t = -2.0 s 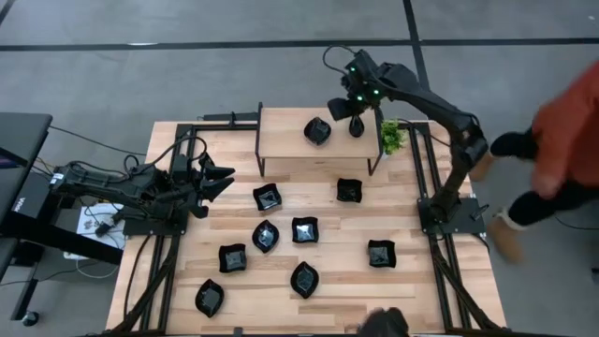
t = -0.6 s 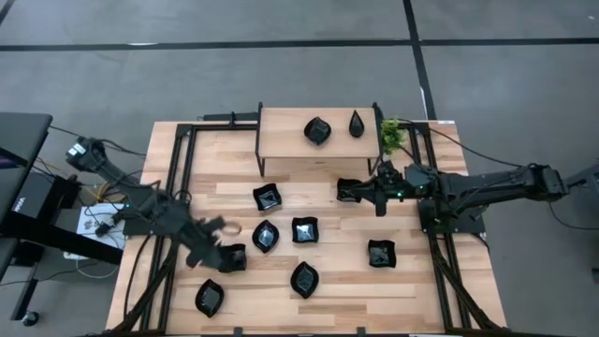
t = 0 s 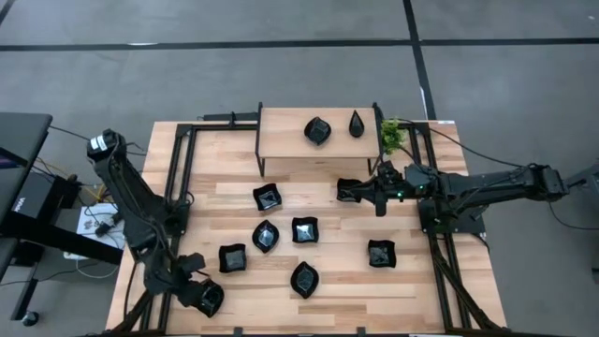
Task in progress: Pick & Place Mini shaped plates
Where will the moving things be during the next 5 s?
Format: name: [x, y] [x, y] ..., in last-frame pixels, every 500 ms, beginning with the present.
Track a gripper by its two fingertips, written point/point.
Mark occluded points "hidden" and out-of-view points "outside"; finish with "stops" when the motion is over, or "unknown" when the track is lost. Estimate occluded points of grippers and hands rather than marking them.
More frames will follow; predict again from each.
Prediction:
black leaf-shaped mini plate: [210, 298] [210, 298] [210, 298] [210, 298] [210, 298] [210, 298] [210, 298] [207, 300] [205, 302] [233, 264] [269, 216]
robot's left gripper: [193, 303]/[198, 307] [197, 293]/[203, 297] [197, 286]/[203, 290] [196, 285]/[202, 290] [198, 283]/[204, 288] [198, 281]/[204, 286] [200, 283]/[203, 285] [203, 284]/[203, 284] [200, 289]/[200, 289] [214, 274]/[214, 274] [257, 218]/[257, 218]

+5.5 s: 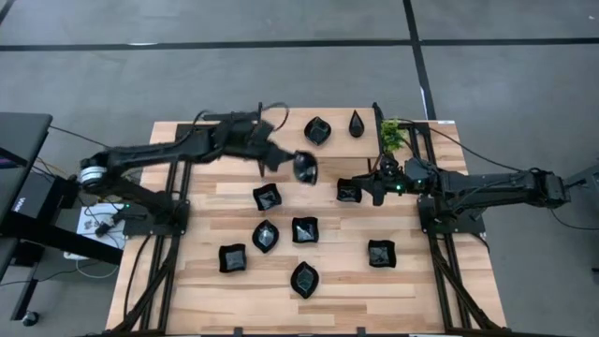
black leaf-shaped mini plate: [305, 168] [317, 135] [316, 130] [310, 123] [307, 118] [308, 120] [308, 122] [310, 123] stops
robot's left gripper: [297, 156]/[297, 156] [308, 123]/[308, 123] [305, 117]/[305, 117] [303, 113]/[303, 113] [298, 107]/[298, 107] [298, 108]/[298, 108] [299, 109]/[299, 109] [300, 111]/[300, 111] stops
robot's right gripper: [351, 180]/[352, 178] [351, 174]/[352, 172] [341, 144]/[343, 140] [327, 124]/[329, 120] [321, 116]/[323, 112] [316, 110]/[319, 106] [313, 110]/[315, 106] stops

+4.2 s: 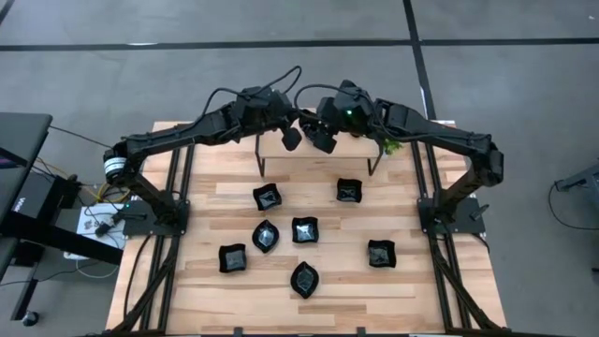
robot's left gripper: [303, 112]/[303, 112] [303, 112]/[303, 112] [303, 112]/[303, 112] [304, 113]/[304, 113] [304, 113]/[306, 116] [275, 103]/[281, 115] [259, 120]/[264, 132] [248, 123]/[252, 134] stops
robot's right gripper: [314, 115]/[316, 110] [313, 115]/[315, 111] [314, 114]/[316, 109] [315, 112]/[315, 112] [316, 113]/[316, 113] [324, 105]/[324, 105] [319, 113]/[319, 113] stops

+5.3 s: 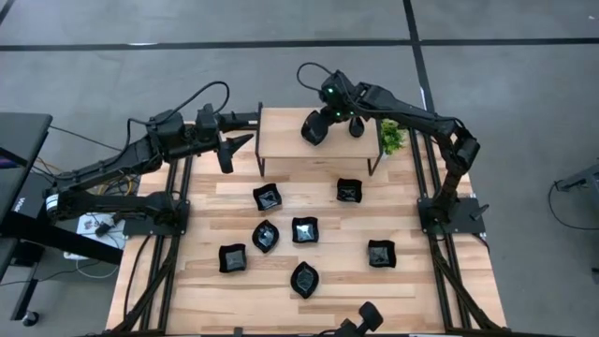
robot's left gripper: [249, 122]/[253, 134] [249, 122]/[253, 134] [249, 125]/[253, 137] [254, 145]/[256, 157] [269, 181]/[269, 193] [253, 215]/[259, 220] [243, 219]/[253, 222] [245, 224]/[254, 227] [247, 226]/[256, 229] [249, 226]/[259, 229] [253, 225]/[262, 227]
robot's right gripper: [320, 116]/[320, 116] [319, 116]/[323, 113] [343, 127]/[346, 123] [370, 149]/[373, 144] [356, 183]/[357, 178] [353, 188]/[354, 184] [353, 189]/[353, 185] [362, 189]/[362, 184] [364, 184]/[365, 179] stops

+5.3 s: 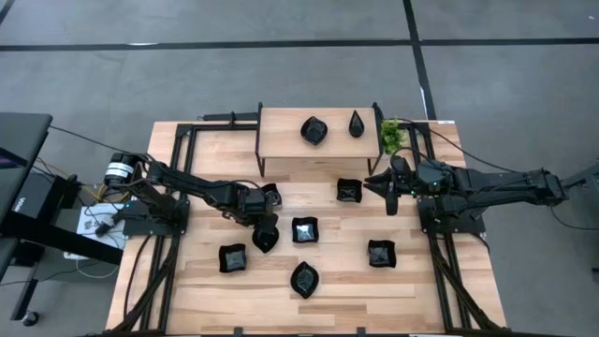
black leaf-shaped mini plate: [266, 236] [267, 235] [268, 233] [271, 229] [291, 198] [305, 175] [313, 156] [313, 146] [312, 140] [311, 134] [311, 131]
robot's left gripper: [256, 224]/[262, 226] [257, 224]/[263, 226] [259, 225]/[262, 226] [263, 220]/[264, 220] [284, 185]/[284, 185] [306, 158]/[306, 158] [303, 142]/[303, 142] [302, 134]/[302, 135] [299, 127]/[300, 128] [299, 125]/[299, 125] [299, 123]/[299, 123]
robot's right gripper: [364, 184]/[365, 179] [364, 184]/[365, 179] [364, 184]/[365, 179] [364, 184]/[365, 180] [363, 180]/[362, 175] [350, 159]/[352, 153] [338, 156]/[340, 150] [332, 145]/[336, 140] [331, 140]/[335, 134] [326, 137]/[336, 126] [325, 131]/[331, 124]

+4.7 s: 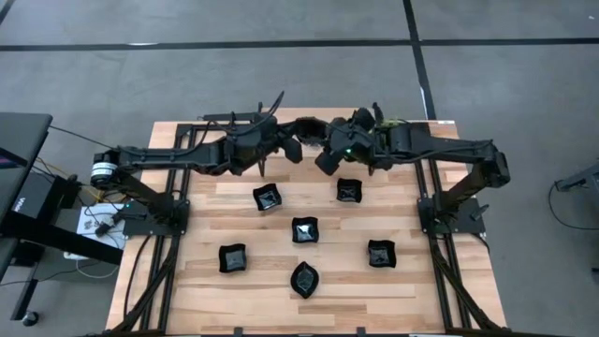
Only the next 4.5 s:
black leaf-shaped mini plate: [311, 131] [312, 131] [312, 131] [312, 131] [313, 131] [317, 127] [316, 120] [312, 119] [314, 123] [314, 125]
robot's left gripper: [299, 123]/[299, 123] [299, 123]/[299, 123] [299, 122]/[299, 122] [299, 123]/[299, 123] [299, 123]/[300, 123] [294, 118]/[300, 122] [253, 105]/[262, 110] [229, 107]/[237, 112] [229, 108]/[237, 114] [231, 115]/[238, 123]
robot's right gripper: [323, 137]/[333, 127] [327, 129]/[333, 123] [326, 129]/[332, 123] [326, 127]/[331, 121] [328, 125]/[329, 124] [329, 124]/[329, 124] [334, 119]/[334, 119] [320, 133]/[320, 133] stops

